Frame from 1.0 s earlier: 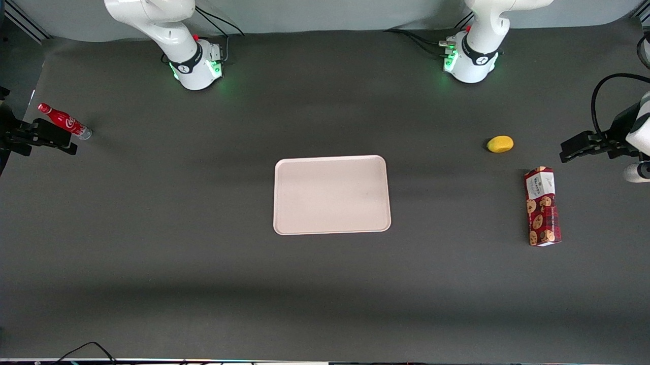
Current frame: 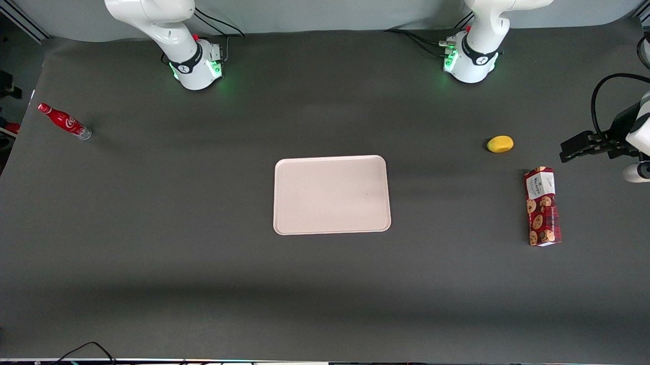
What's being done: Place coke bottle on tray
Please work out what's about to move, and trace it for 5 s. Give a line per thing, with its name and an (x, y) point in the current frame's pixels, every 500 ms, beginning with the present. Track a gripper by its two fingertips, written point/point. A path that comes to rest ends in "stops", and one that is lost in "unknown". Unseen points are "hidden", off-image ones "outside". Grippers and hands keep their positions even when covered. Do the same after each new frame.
red coke bottle: (66, 123) (66, 123) (66, 123) (66, 123) (66, 123) (64, 123) (61, 123) (57, 124) (37, 120) (47, 91) (138, 107)
gripper: outside/(20, 95) outside/(26, 96) (17, 116)/(47, 107) (24, 114)/(53, 106) (30, 112)/(54, 105) (37, 112)/(55, 106) (42, 111)/(51, 108) (42, 113)/(51, 109) (2, 109)/(12, 104) outside/(5, 63) (104, 83)/(119, 77)

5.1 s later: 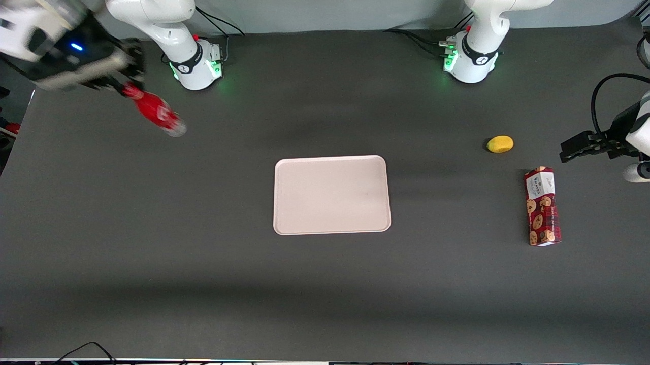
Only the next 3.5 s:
red coke bottle: (157, 112) (253, 156) (284, 185) (289, 200) stops
gripper: (130, 94)/(144, 89) (236, 146)/(248, 143) (272, 174)/(282, 173) (278, 187)/(288, 188) (266, 180)/(294, 181) (203, 117)/(245, 122) (47, 95)/(97, 94) (60, 134)/(101, 131)

